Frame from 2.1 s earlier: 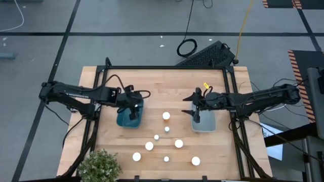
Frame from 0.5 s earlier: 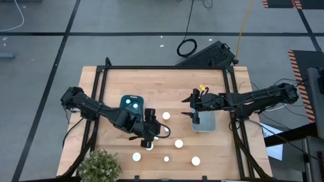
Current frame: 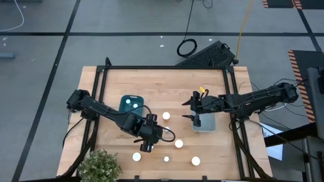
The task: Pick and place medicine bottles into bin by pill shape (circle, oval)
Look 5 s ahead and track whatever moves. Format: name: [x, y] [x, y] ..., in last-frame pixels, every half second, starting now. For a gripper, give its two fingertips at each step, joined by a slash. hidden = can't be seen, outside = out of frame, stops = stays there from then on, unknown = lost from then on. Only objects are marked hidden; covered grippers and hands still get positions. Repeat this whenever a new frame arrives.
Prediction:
robot's left gripper: [158, 130]/[156, 140] [157, 131]/[156, 140] [158, 132]/[156, 141] [158, 133]/[156, 141] [157, 133]/[156, 141] [157, 132]/[156, 139] [157, 133]/[156, 137] [155, 127]/[154, 131] [151, 119]/[150, 124] [143, 109]/[143, 114] [132, 106]/[133, 111]

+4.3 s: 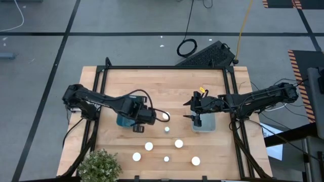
robot's left gripper: [145, 112]/[145, 117] [136, 107]/[136, 111] [128, 108]/[129, 112] [128, 110]/[129, 114] [128, 108]/[129, 112] [128, 109]/[129, 112] [128, 107]/[130, 113] [127, 105]/[129, 113] [136, 102]/[138, 110] [147, 107]/[148, 116] [152, 112]/[152, 121]

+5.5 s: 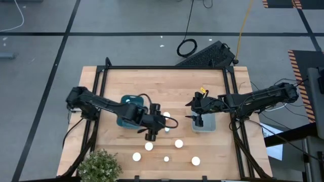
robot's left gripper: [163, 119]/[161, 128] [167, 125]/[165, 134] [168, 125]/[167, 133] [168, 125]/[167, 133] [168, 127]/[167, 132] [167, 127]/[166, 131] [161, 125]/[160, 129] [151, 120]/[150, 125] [138, 113]/[138, 118] [134, 111]/[135, 116] [135, 113]/[136, 118]

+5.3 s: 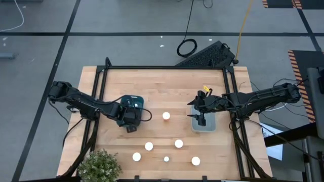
robot's left gripper: [135, 114]/[136, 118] [135, 112]/[136, 119] [137, 109]/[138, 117] [147, 111]/[148, 119] [153, 122]/[152, 132] [162, 134]/[160, 144] [163, 142]/[162, 152] [165, 156]/[163, 166] [170, 160]/[167, 169] [169, 155]/[167, 164] [169, 155]/[166, 164]
robot's right gripper: [187, 115]/[188, 105] [187, 115]/[188, 105] [187, 115]/[188, 105] [187, 115]/[188, 105] [187, 115]/[188, 105] [187, 115]/[187, 105] [190, 127]/[189, 120] [189, 136]/[188, 130] [188, 137]/[188, 133] stops

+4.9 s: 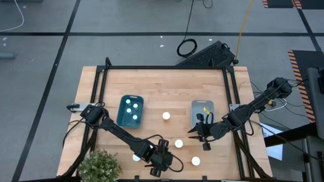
robot's left gripper: [168, 155]/[166, 164] [168, 157]/[166, 163] [168, 157]/[166, 162] [164, 147]/[163, 152] [151, 121]/[151, 126] [137, 114]/[138, 119] [129, 116]/[130, 121] [127, 117]/[129, 121] [126, 118]/[128, 122] [126, 116]/[128, 120] [125, 116]/[128, 121]
robot's right gripper: [189, 137]/[188, 133] [189, 137]/[188, 133] [189, 137]/[188, 133] [189, 136]/[188, 132] [186, 128]/[185, 124] [184, 120]/[184, 116] stops

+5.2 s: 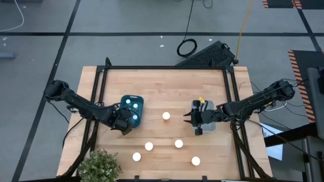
robot's left gripper: [124, 115]/[128, 121] [128, 114]/[130, 120] [134, 102]/[136, 107] [135, 98]/[136, 103] [137, 97]/[138, 102] [139, 95]/[139, 100] stops
robot's right gripper: [184, 120]/[184, 116] [184, 120]/[184, 116] [180, 115]/[181, 111] [173, 113]/[175, 108] [167, 116]/[169, 107] [165, 118]/[167, 108] [165, 119]/[167, 108] [165, 119]/[166, 108] [165, 120]/[166, 109] stops

